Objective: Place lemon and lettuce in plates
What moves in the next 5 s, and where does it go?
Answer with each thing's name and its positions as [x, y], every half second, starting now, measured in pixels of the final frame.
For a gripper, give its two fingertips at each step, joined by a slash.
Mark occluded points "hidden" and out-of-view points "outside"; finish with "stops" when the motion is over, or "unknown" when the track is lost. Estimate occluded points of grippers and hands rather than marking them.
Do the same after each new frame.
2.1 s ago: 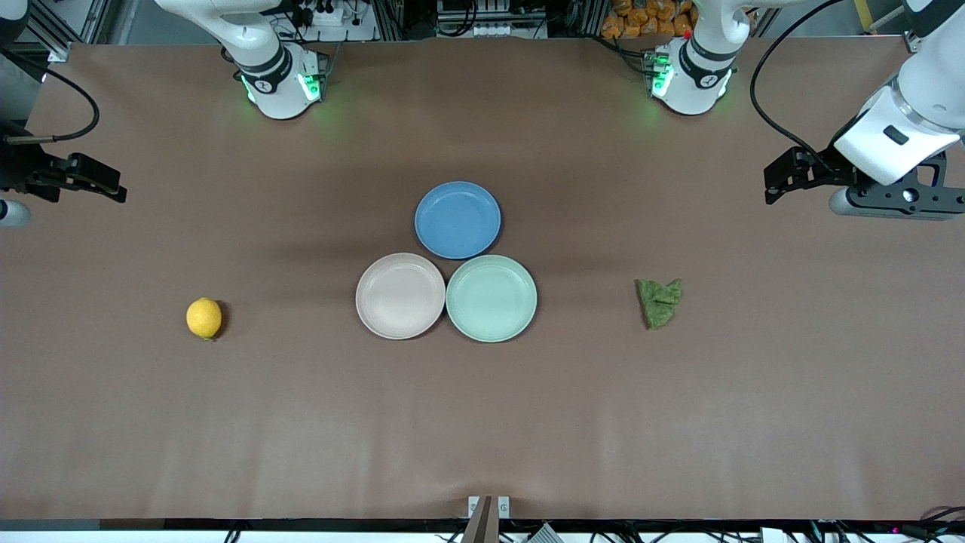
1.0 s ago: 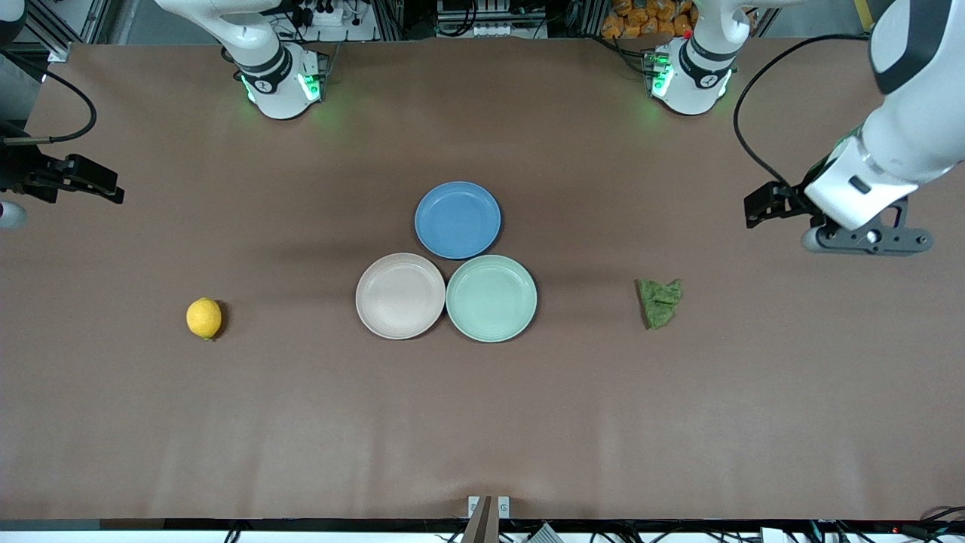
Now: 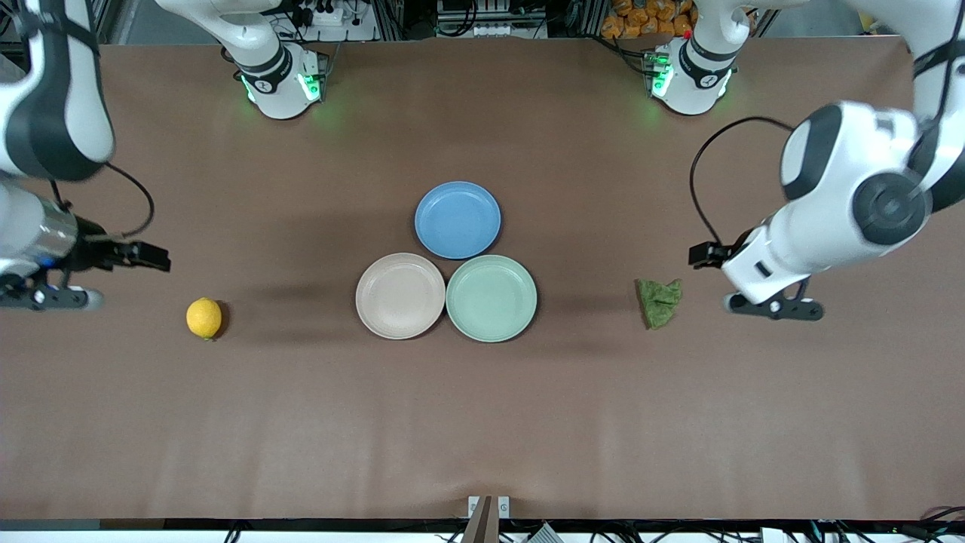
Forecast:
yellow lemon: [204, 318] [204, 318] [204, 318] [204, 318] [204, 318] [203, 319] [202, 321] [203, 327] [252, 317] [303, 307] [351, 298]
green lettuce leaf: [659, 302] [659, 302] [659, 302] [659, 302] [659, 302] [659, 302] [659, 302] [659, 302] [657, 306] [655, 311] [627, 307]
robot's left gripper: [697, 265]/[749, 270] [660, 294]/[706, 298] [648, 300]/[691, 302] [644, 304]/[686, 305] [635, 304]/[676, 305] [641, 306]/[682, 306] [637, 304]/[677, 303] [640, 303]/[672, 302] [650, 303]/[654, 303] [650, 323]/[652, 323] [619, 324]/[621, 324]
robot's right gripper: [114, 264]/[165, 265] [133, 306]/[180, 302] [145, 318]/[189, 314] [168, 323]/[209, 319] [176, 324]/[217, 320] [188, 325]/[218, 322] [191, 326]/[219, 323] [191, 331]/[221, 326] [222, 336]/[252, 327] [284, 319]/[311, 305] [353, 295]/[378, 280]

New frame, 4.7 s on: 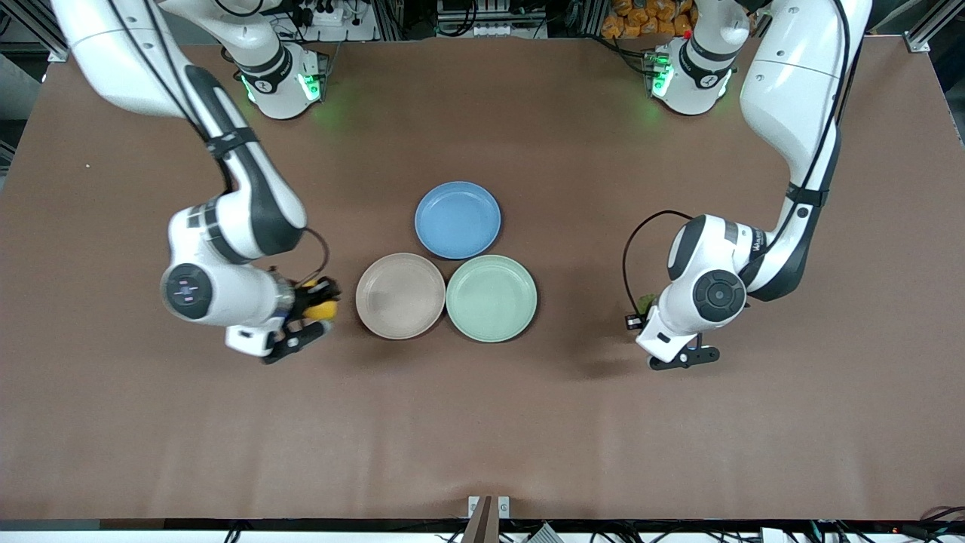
yellow lemon: [320, 303] [367, 295] [402, 290] stops
green lettuce leaf: [654, 312] [614, 304] [577, 295] [547, 284] [518, 273] [500, 268] [493, 284] [481, 306] [477, 317] stops
robot's left gripper: [644, 324]/[646, 323] [612, 322]/[614, 321] [556, 305]/[558, 305] [533, 291]/[535, 290] [499, 282]/[501, 282] [490, 277]/[492, 277] [480, 294]/[482, 294] [472, 298]/[493, 299] [466, 298]/[504, 300] [484, 305]/[524, 311] [555, 332]/[599, 334]
robot's right gripper: [310, 311]/[336, 296] [366, 291]/[390, 276] [393, 297]/[415, 282] [381, 303]/[414, 286] [362, 306]/[396, 291] [332, 318]/[368, 304] [249, 341]/[286, 332] [198, 345]/[240, 336] [141, 326]/[188, 319] [110, 298]/[162, 293] [77, 250]/[135, 246]

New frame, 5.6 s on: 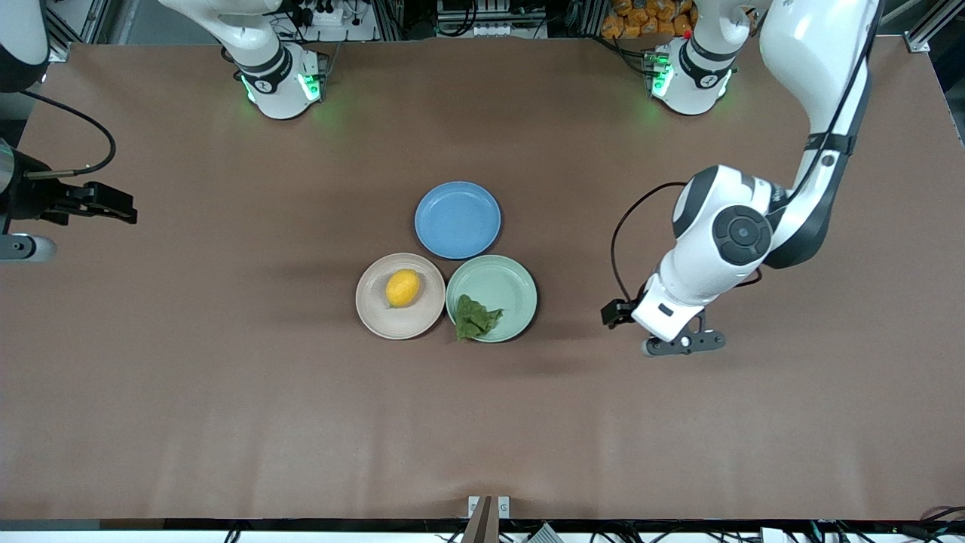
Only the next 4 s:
robot's left gripper: [610, 326]/[655, 321] [650, 295]/[696, 286] [664, 261]/[712, 257] [698, 249]/[747, 242] [734, 228]/[789, 226] [751, 200]/[810, 199] [772, 184]/[836, 185] stops

